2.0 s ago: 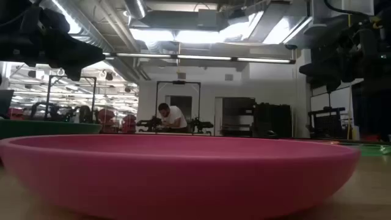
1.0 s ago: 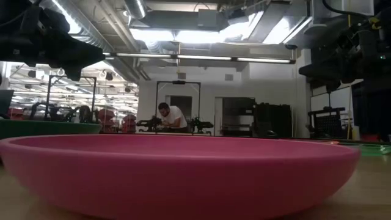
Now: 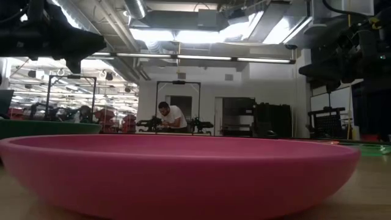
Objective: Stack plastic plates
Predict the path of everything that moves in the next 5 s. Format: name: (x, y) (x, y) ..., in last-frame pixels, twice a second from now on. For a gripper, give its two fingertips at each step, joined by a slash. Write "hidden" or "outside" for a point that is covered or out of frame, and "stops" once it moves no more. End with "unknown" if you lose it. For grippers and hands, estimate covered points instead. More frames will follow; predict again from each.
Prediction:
pink plastic plate: (179, 177) (179, 177) (179, 177) (179, 177) (179, 177) (179, 177) (179, 177) (179, 177) (176, 172) (162, 152) (159, 155)
dark green plastic plate: (24, 139) (24, 139) (24, 139) (24, 139) (24, 139) (24, 139) (24, 139) (24, 139) (24, 139) (24, 137) (37, 133)
robot's left gripper: (106, 43)/(104, 38) (105, 29)/(103, 24) (103, 17)/(101, 13) (104, 18)/(102, 14) (106, 24)/(105, 20) (107, 26)/(106, 22) (107, 26)/(106, 22) (107, 28)/(107, 24) stops
robot's right gripper: (299, 72)/(299, 72) (296, 54)/(296, 55) (271, 52)/(271, 53) (225, 62)/(225, 62) (172, 60)/(172, 60) (132, 67)/(132, 69) (100, 90)/(99, 89) (96, 89)/(88, 80) (85, 122)/(80, 110) (90, 127)/(87, 118) (89, 124)/(88, 121)

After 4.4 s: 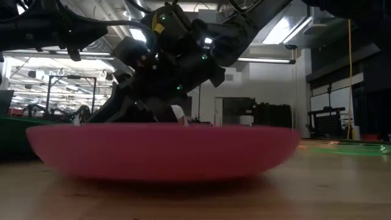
pink plastic plate: (163, 152) (159, 154) (156, 157) (152, 159) (144, 158) (137, 156) (129, 155) stops
dark green plastic plate: (21, 138) (34, 134) (47, 130) (60, 125) (71, 118) (83, 110) (95, 102) (142, 110) (189, 119) (218, 124) (231, 126)
white plastic plate: hidden hidden hidden (230, 145) (233, 145) (235, 145) (238, 145) (238, 145) (238, 145) (235, 145) (233, 145)
robot's left gripper: (108, 29)/(107, 25) (108, 29)/(107, 25) (108, 29)/(107, 25) (108, 29)/(107, 25) (108, 29)/(107, 25) (108, 29)/(107, 25) (108, 29)/(107, 25) (107, 28)/(106, 23) (109, 29)/(109, 25) (108, 19)/(108, 15) (107, 12)/(105, 8)
robot's right gripper: (91, 129)/(88, 119) (90, 125)/(88, 120) (89, 123)/(89, 123) (93, 125)/(93, 123) (99, 128)/(100, 121) (99, 125)/(99, 124) (103, 87)/(103, 87) (164, 62)/(164, 62) (208, 111)/(208, 111) (215, 113)/(215, 113) (231, 123)/(231, 123)

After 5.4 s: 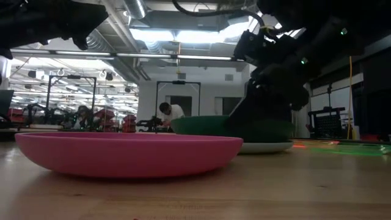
robot's right gripper: (221, 123)/(221, 123) (231, 120)/(231, 118) (291, 76)/(286, 79) (328, 78)/(321, 83) (324, 101)/(315, 104) (382, 106)/(367, 108) outside outside outside outside outside

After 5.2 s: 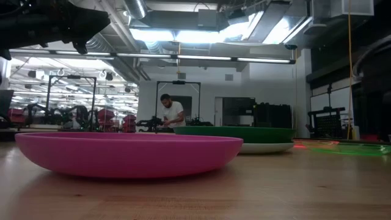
peach plastic plate: hidden hidden hidden (390, 156) (386, 154) (343, 131) (276, 100) (236, 99) (233, 112) (232, 122) hidden
robot's right gripper: outside outside outside outside outside (325, 108)/(325, 108) (273, 95)/(273, 95) (252, 92)/(252, 92) (251, 111)/(251, 111) (249, 120)/(249, 120) (248, 124)/(252, 125)

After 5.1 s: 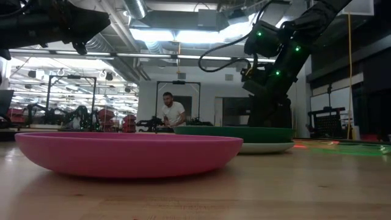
pink plastic plate: (129, 155) (129, 155) (129, 155) (129, 155) (129, 155) (129, 154) (141, 145) (162, 130) (152, 98) (172, 45) (199, 75)
robot's right gripper: (247, 123)/(251, 124) (225, 95)/(229, 96) (227, 84)/(226, 87) (243, 112)/(230, 111) (252, 134)/(231, 127) (239, 150)/(220, 139) (228, 156)/(220, 151) (220, 143)/(219, 142) (195, 104)/(195, 104) (207, 47)/(207, 47) (246, 83)/(246, 83)

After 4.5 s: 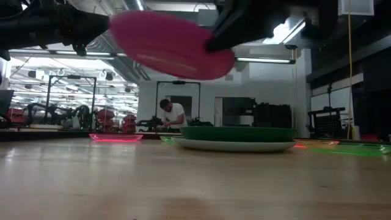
pink plastic plate: (172, 45) (199, 75) (227, 105) (240, 119) (243, 124) (244, 127) (244, 128) (242, 130) stops
robot's right gripper: (207, 47)/(207, 47) (246, 83)/(246, 83) (247, 112)/(247, 112) (253, 120)/(253, 120) (254, 120)/(250, 118) (263, 92)/(259, 92) (250, 114)/(250, 112) (243, 135)/(244, 134) (238, 122)/(239, 122) (276, 99)/(275, 100) (316, 114)/(315, 115)

